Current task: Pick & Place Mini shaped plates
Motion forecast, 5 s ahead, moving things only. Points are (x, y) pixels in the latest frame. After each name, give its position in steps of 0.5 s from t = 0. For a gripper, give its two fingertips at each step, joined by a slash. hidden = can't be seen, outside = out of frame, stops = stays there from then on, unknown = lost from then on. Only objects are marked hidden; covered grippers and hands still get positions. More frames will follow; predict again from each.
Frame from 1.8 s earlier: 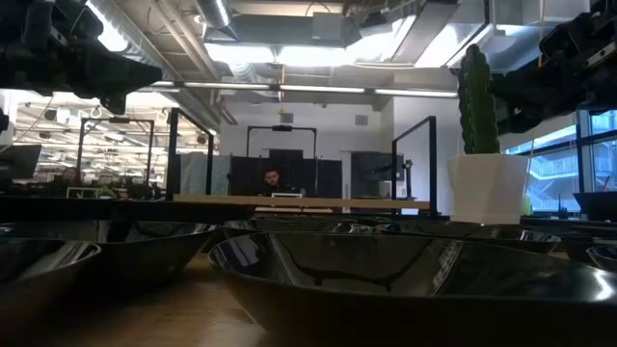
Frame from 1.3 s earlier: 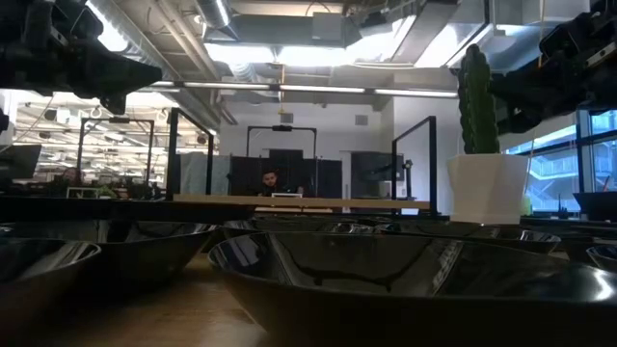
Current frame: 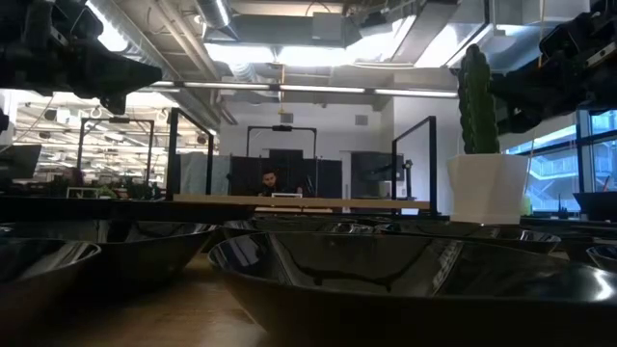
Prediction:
robot's left gripper: (160, 76)/(160, 75) (161, 65)/(160, 64) (162, 51)/(162, 51) (160, 45)/(160, 45) (173, 60)/(173, 60) (211, 104)/(211, 104) (212, 143)/(209, 141) (205, 177)/(194, 177) (196, 201)/(186, 204) (195, 206)/(188, 209) (193, 206)/(193, 206)
robot's right gripper: (491, 89)/(489, 90) (491, 89)/(489, 90) (491, 83)/(491, 84) (486, 80)/(486, 81) (496, 71)/(495, 72) stops

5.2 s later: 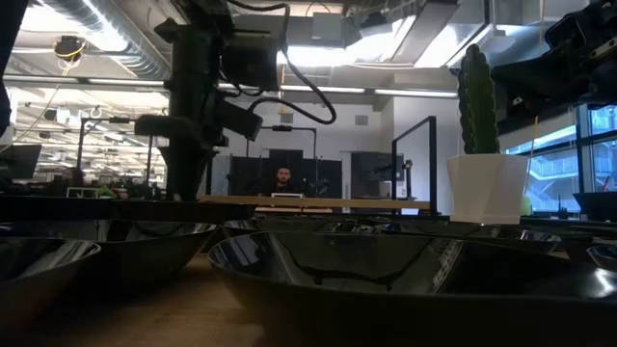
black square mini bowl: hidden (216, 134) (225, 126) (230, 129) (229, 149) (228, 169) (226, 178) (224, 183) stops
robot's left gripper: (190, 200)/(190, 200) (228, 113)/(228, 113) (232, 100)/(232, 100) (244, 118)/(244, 118) (236, 144)/(236, 144) (236, 153)/(236, 153) (234, 165)/(234, 165) (240, 156)/(239, 157) outside outside (183, 32)/(183, 32)

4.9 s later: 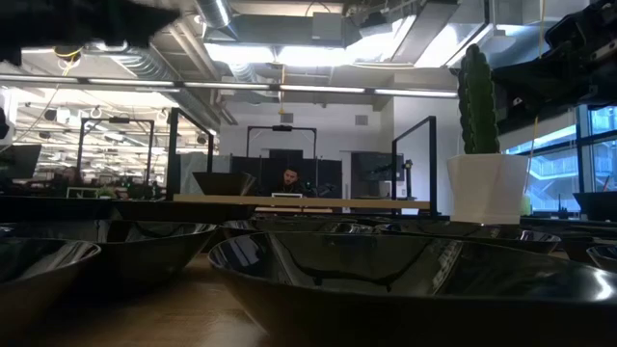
robot's left gripper: (181, 22)/(181, 22) (183, 51)/(183, 51) (185, 44)/(184, 44) (185, 44)/(185, 44) (185, 46)/(185, 46) (185, 48)/(184, 48) (184, 52)/(184, 52) stops
robot's right gripper: (494, 77)/(493, 78) (490, 90)/(489, 91) (488, 96)/(487, 96) (462, 48)/(461, 49) (383, 83)/(383, 83) (342, 128)/(341, 129) (368, 178)/(371, 180) (368, 200)/(376, 206) (364, 229)/(375, 234) (358, 229)/(364, 231) (356, 225)/(356, 226)

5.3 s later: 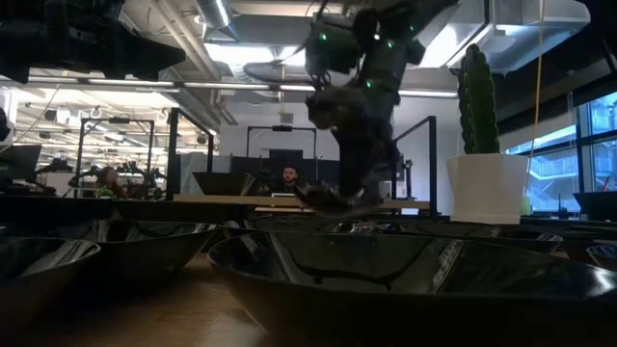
black round mini plate: (337, 201) (323, 126) (312, 156) (301, 185) (309, 189) stops
robot's right gripper: (341, 193)/(342, 193) (321, 121)/(321, 122) (314, 158)/(314, 158) (302, 181)/(302, 181) (311, 185)/(312, 185) (313, 186)/(315, 184) (308, 125)/(311, 128) outside outside outside (407, 111)/(407, 112)

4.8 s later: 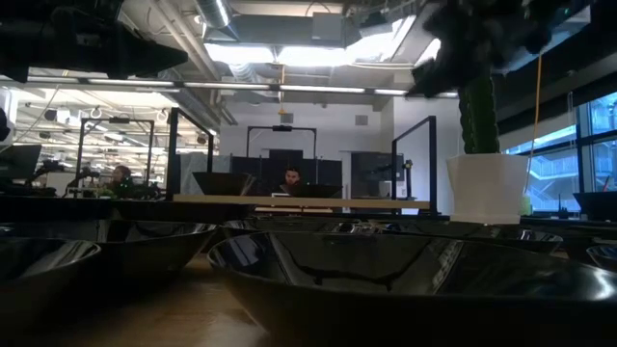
small shallow square dish: hidden hidden hidden hidden hidden hidden hidden (407, 180) (374, 149) (376, 175) (382, 189)
robot's right gripper: (404, 95)/(404, 95) (421, 125)/(421, 125) (454, 165)/(453, 165) (459, 182)/(445, 181) (471, 228)/(447, 220) (465, 243)/(445, 233) (453, 235)/(451, 234) (419, 169)/(418, 169) (377, 148)/(377, 148) (375, 175)/(375, 174) (379, 196)/(379, 196)

